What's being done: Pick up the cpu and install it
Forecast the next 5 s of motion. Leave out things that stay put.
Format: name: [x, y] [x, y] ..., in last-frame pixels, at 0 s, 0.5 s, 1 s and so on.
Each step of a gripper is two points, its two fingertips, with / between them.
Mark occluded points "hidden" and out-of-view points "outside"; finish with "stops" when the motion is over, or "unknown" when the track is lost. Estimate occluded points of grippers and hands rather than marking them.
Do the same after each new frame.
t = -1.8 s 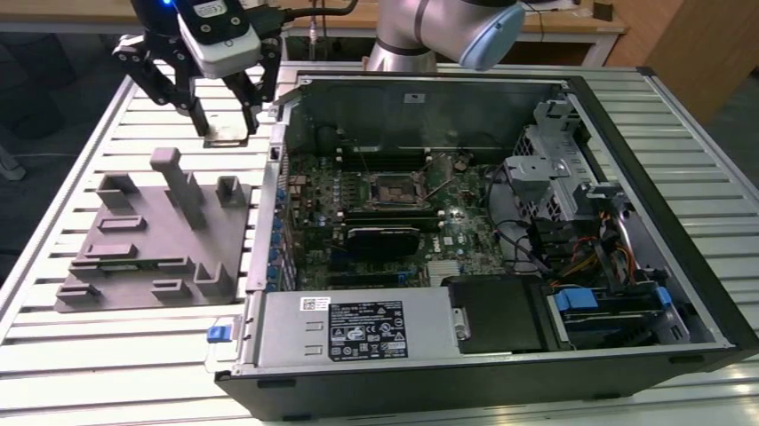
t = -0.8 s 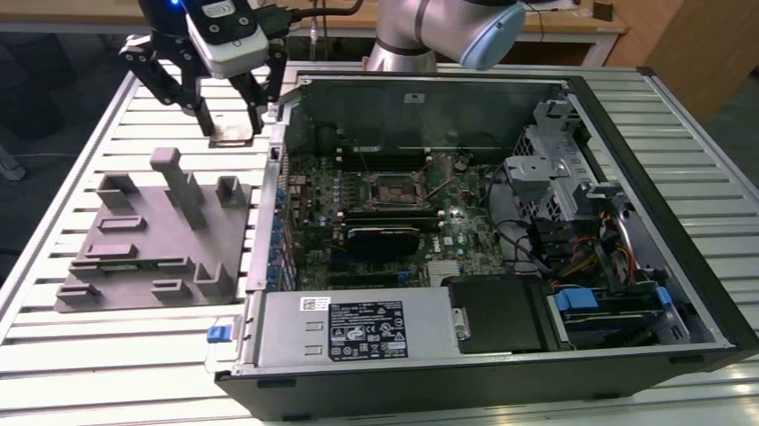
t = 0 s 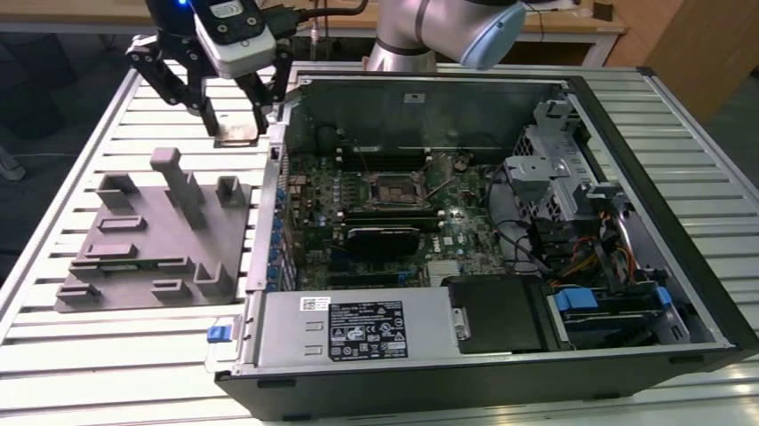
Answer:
square silver CPU chip: [236, 134] [244, 133] [252, 132] [260, 131] [268, 130] [275, 130] [281, 130] [287, 130] [294, 130] [300, 130] [309, 130]
gripper: [264, 139]/[223, 141] [268, 139]/[227, 140] [274, 139]/[233, 140] [284, 139]/[243, 140] [295, 139]/[254, 140] [300, 139]/[259, 140] [306, 139]/[265, 140] [312, 139]/[271, 140] [317, 139]/[277, 140] [324, 139]/[284, 140] [333, 139]/[293, 140]

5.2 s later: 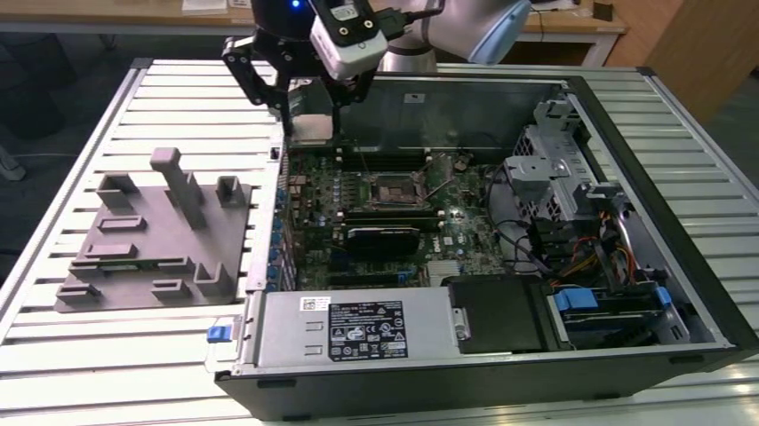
square silver CPU chip: [312, 130] [324, 129] [335, 126] [344, 123] [351, 121] [358, 121] [366, 120] [377, 120] [388, 120] [399, 121] [405, 121]
gripper: [336, 139]/[296, 140] [345, 138]/[305, 139] [356, 135]/[317, 136] [364, 132]/[325, 133] [371, 130]/[332, 131] [376, 129]/[338, 130] [385, 128]/[347, 129] [396, 128]/[358, 129] [409, 128]/[372, 129] [418, 128]/[381, 129] [422, 128]/[385, 129]

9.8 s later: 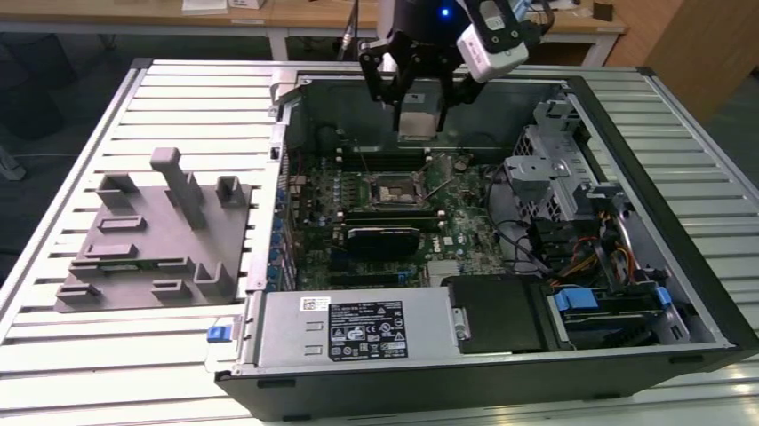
gripper: [434, 135]/[397, 135] [434, 137]/[397, 134] [435, 138]/[398, 134] [435, 140]/[399, 133] [435, 141]/[399, 133] [435, 143]/[400, 132] [435, 145]/[401, 132] [435, 146]/[403, 132] stops

